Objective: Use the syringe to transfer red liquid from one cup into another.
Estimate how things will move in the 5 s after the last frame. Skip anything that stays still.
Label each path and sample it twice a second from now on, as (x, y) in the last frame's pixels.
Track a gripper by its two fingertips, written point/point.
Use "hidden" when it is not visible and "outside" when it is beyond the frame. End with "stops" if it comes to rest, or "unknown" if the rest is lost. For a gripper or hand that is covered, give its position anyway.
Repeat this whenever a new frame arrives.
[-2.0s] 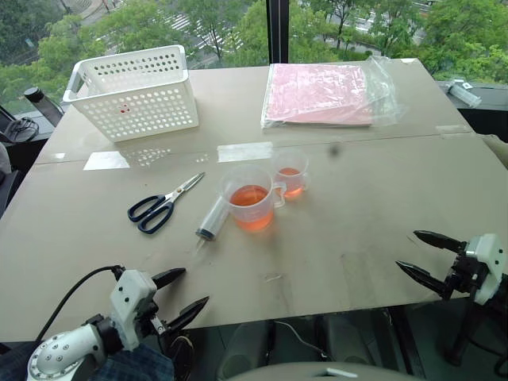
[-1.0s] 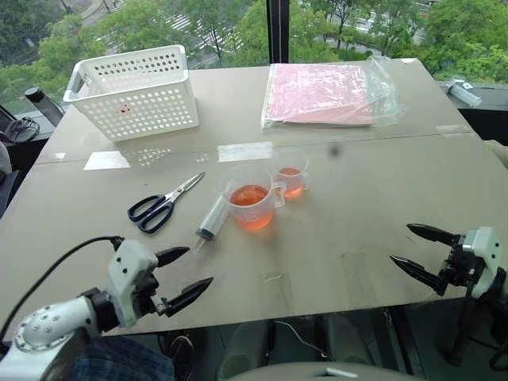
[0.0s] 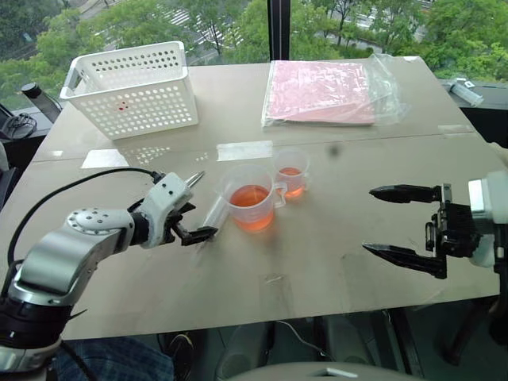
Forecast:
clear plastic syringe: (215, 216) (211, 216) (193, 224) (166, 234) (168, 230) (168, 226) (166, 227) (165, 230) (179, 204) (205, 141) (237, 130)
left gripper: (196, 207)/(218, 229) (193, 219)/(214, 237) (170, 240)/(190, 252) (150, 259)/(173, 264) (157, 244)/(178, 249) (164, 219)/(183, 227) (173, 209)/(193, 217) (172, 209)/(190, 216) (181, 182)/(199, 190) (204, 118)/(224, 126) (235, 108)/(255, 120)
right gripper: (369, 192)/(362, 245) (367, 193)/(360, 245) (368, 191)/(361, 243) (364, 196)/(364, 251) (359, 204)/(365, 263) (360, 206)/(364, 264) (358, 206)/(360, 262) (358, 203)/(357, 259) (360, 182)/(355, 235) (360, 134)/(350, 180) (360, 76)/(342, 111)

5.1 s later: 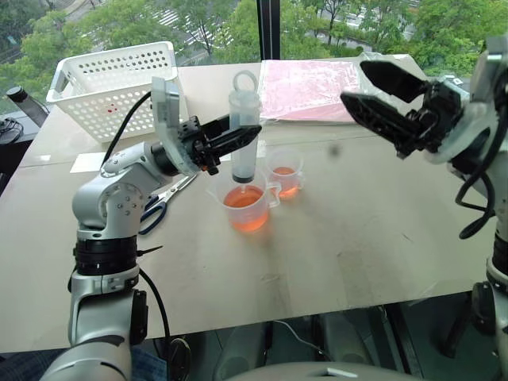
clear plastic syringe: (245, 134) (254, 160) (253, 165) (247, 168) (242, 169) (239, 165) (238, 161) (234, 156) (233, 153) stops
left gripper: (242, 113)/(262, 127) (255, 143)/(271, 158) (253, 149)/(269, 163) (247, 152)/(263, 166) (242, 152)/(258, 165) (239, 151)/(256, 164) (237, 151)/(254, 164) (233, 149)/(257, 174) (231, 148)/(260, 179) (232, 148)/(260, 178) (235, 152)/(256, 165)
right gripper: (360, 64)/(341, 95) (328, 56)/(305, 70) (290, 93)/(265, 102) (263, 117)/(242, 127) (250, 121)/(242, 128) (244, 115)/(239, 120) (242, 104)/(238, 109) (242, 98)/(237, 102) (243, 94)/(237, 99) stops

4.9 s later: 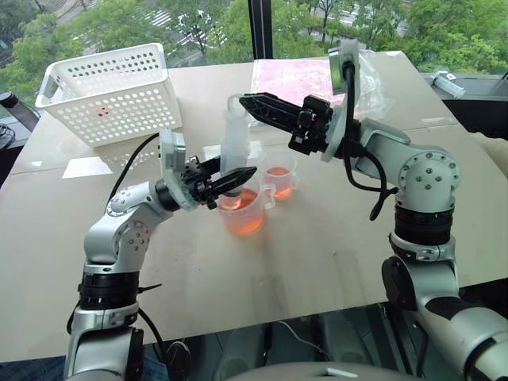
clear plastic syringe: (233, 153) (229, 137) (224, 120) (236, 94) (256, 73) (262, 66) (272, 70) (278, 66) (278, 68) (277, 69) (278, 74)
left gripper: (236, 155)/(257, 168) (231, 139)/(254, 151) (226, 124)/(250, 134) (237, 98)/(262, 108) (257, 74)/(282, 83) (264, 68)/(288, 78) (273, 71)/(297, 83) (278, 69)/(302, 81) (278, 70)/(302, 82) (275, 58)/(307, 87) (277, 44)/(303, 81)
right gripper: (244, 94)/(238, 99) (250, 90)/(242, 94) (257, 85)/(247, 89) (274, 64)/(264, 67) (292, 36)/(282, 39) (285, 39)/(272, 45) (292, 29)/(273, 36) (298, 27)/(284, 33) (298, 30)/(283, 36) (295, 29)/(281, 36) (292, 36)/(278, 46)

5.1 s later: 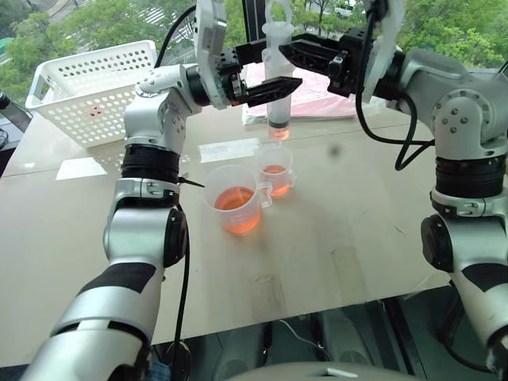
clear plastic syringe: (279, 75) (277, 77) (273, 78) (265, 86) (262, 90) (264, 95) (266, 101) (266, 103) (268, 108) (271, 118) (269, 113)
left gripper: (277, 41)/(302, 80) (276, 50)/(299, 79) (273, 59)/(294, 78) (265, 67)/(285, 85) (261, 70)/(281, 89) (263, 76)/(283, 94) (265, 81)/(284, 99) (266, 83)/(285, 100) (268, 87)/(288, 103) (270, 91)/(290, 105) (267, 82)/(288, 97)
right gripper: (291, 37)/(278, 48) (296, 23)/(280, 35) (304, 12)/(284, 27) (312, 41)/(293, 59) (310, 49)/(291, 67) (296, 39)/(275, 56) (283, 29)/(259, 46) (274, 39)/(256, 50) (273, 51)/(263, 59) (274, 67)/(266, 74) (279, 51)/(264, 60)

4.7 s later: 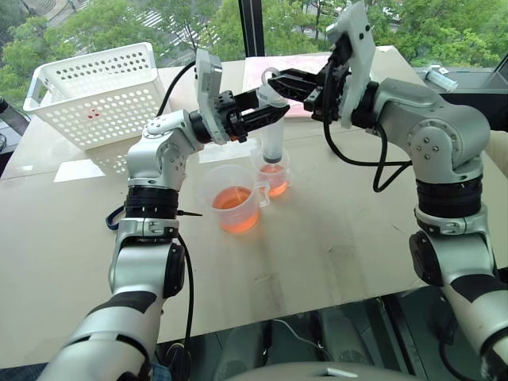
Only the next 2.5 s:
clear plastic syringe: (272, 121) (268, 108) (248, 64) (133, 75) (161, 199) (175, 208)
left gripper: (271, 91)/(291, 106) (265, 75)/(287, 92) (242, 25)/(265, 42) (119, 41)/(147, 47) (165, 171)/(186, 177) (154, 164)/(183, 182)
right gripper: (275, 73)/(268, 81) (281, 36)/(261, 45) (337, 0)/(314, 0) (393, 92)/(381, 102) (387, 173)/(375, 183) (375, 191)/(365, 209)

